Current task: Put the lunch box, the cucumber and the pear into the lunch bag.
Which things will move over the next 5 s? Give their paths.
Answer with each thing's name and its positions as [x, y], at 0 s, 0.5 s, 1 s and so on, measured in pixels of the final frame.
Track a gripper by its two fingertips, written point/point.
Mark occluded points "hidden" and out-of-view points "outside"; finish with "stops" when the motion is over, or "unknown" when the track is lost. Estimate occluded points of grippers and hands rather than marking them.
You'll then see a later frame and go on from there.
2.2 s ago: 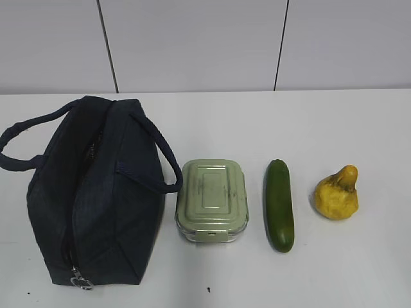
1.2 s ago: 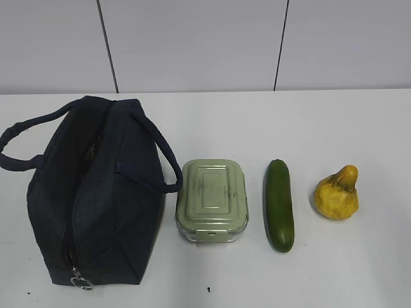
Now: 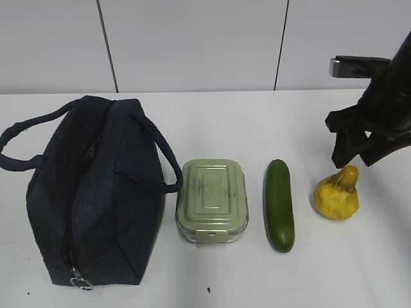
yellow pear: [336, 194] [337, 194] [337, 192] [338, 190] [337, 180] [322, 135] [277, 95] [212, 83] [136, 77] [100, 110] [102, 146]
robot's left gripper: outside outside outside outside outside outside outside [20, 211]/[41, 203] [43, 219]/[46, 217] [51, 208]/[51, 208] [52, 209]/[52, 209]
robot's right gripper: [335, 164]/[361, 162] [341, 170]/[367, 167] [338, 184]/[360, 182] [341, 180]/[353, 179] [339, 167]/[350, 166] [327, 123]/[338, 122] [287, 81]/[296, 83] [241, 46]/[248, 52] [151, 62]/[161, 66] [103, 99]/[114, 102] [116, 103]/[130, 105]

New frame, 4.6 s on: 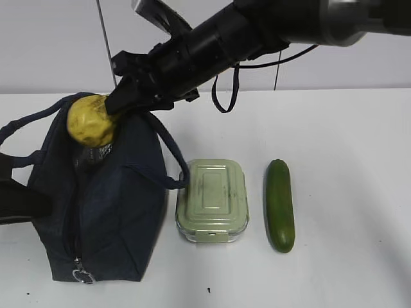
green cucumber: [280, 205] [280, 205] [280, 205] [280, 205] [280, 205] [280, 205] [286, 205] [278, 193] [280, 193] stops
yellow pear: [94, 120] [105, 156] [96, 156] [94, 155] [94, 155] [94, 155] [94, 155] [94, 155] hidden hidden hidden
robot's left gripper: [52, 209]/[52, 208] [52, 210]/[52, 209] [52, 210]/[52, 210] [51, 211]/[51, 211] [51, 211]/[51, 211] [51, 213]/[51, 213] [51, 213]/[51, 213] [51, 213]/[51, 213] [51, 214]/[51, 214] [51, 216]/[51, 216] [51, 219]/[51, 219]
robot's right gripper: [109, 109]/[119, 111] [114, 103]/[134, 105] [135, 48]/[159, 51] [238, 97]/[263, 96] [256, 134]/[280, 132] [261, 177]/[285, 174] [264, 188]/[283, 186] [264, 160]/[271, 159] [257, 137]/[275, 134] [251, 167]/[280, 162] [258, 177]/[275, 174]

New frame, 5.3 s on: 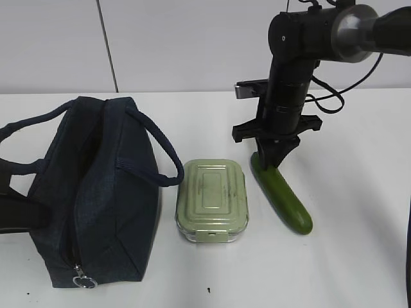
green cucumber: [281, 193] [280, 193] [282, 193] [281, 194] [284, 154] [217, 79] [105, 90] [88, 138] hidden hidden hidden
robot's right gripper: [262, 168]/[272, 166] [259, 159]/[279, 155] [252, 181]/[280, 176] [257, 182]/[275, 178] [258, 143]/[278, 138] [198, 58]/[219, 63] [64, 51]/[91, 64] [80, 128]/[104, 133] [75, 116]/[110, 123] [146, 87]/[175, 85] [233, 91]/[261, 81]

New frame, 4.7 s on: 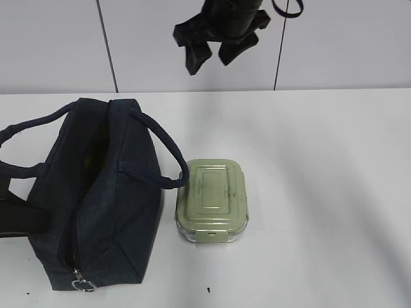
robot's right gripper: [191, 73]/[220, 65] [260, 124]/[288, 116] [268, 154]/[290, 153] [256, 180]/[272, 184] [244, 190]/[255, 199] [243, 187]/[254, 195] [239, 178]/[255, 190] [230, 197]/[248, 209] [219, 204]/[237, 217] [220, 195]/[231, 204] [227, 191]/[236, 199]

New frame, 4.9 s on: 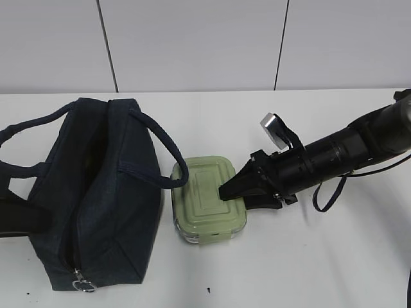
green-lidded lunch box: [209, 200] [219, 175] [220, 137] [217, 92] [196, 95] [165, 123] [133, 152] [134, 175] [125, 180] [114, 185] [114, 185]
robot's right gripper: [222, 195]/[232, 203] [236, 172]/[245, 181] [233, 136]/[242, 146] [230, 92]/[238, 104] [197, 64]/[207, 78] [94, 83]/[111, 99] [112, 134]/[131, 141] [149, 168]/[167, 169] [105, 152]/[129, 162] [110, 111]/[136, 119] [129, 114]/[157, 114]

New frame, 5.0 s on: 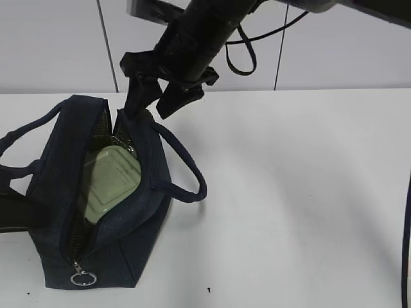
dark blue lunch bag: [98, 194] [98, 194] [100, 190] [156, 176] [212, 162] [219, 170] stops
green-lidded lunch box: [114, 185] [114, 185] [116, 184] [165, 175] [215, 167] [219, 171] stops
robot's left gripper: [49, 219]/[49, 219] [49, 217]/[49, 217] [56, 205]/[56, 205] [106, 167]/[106, 167] [174, 169]/[174, 169] [186, 184]/[189, 183] [181, 190]/[200, 179] [187, 192]/[204, 183] [187, 192]/[201, 193] [196, 203]/[209, 212] [199, 208]/[203, 211]
robot's right gripper: [129, 114]/[157, 114] [133, 136]/[159, 137] [149, 142]/[151, 142] [189, 102]/[191, 101] [245, 99]/[247, 99] [235, 124]/[238, 123] [221, 127]/[242, 121] [227, 96]/[250, 90] [244, 75]/[269, 69] [285, 124]/[312, 115] [309, 205]/[330, 185]

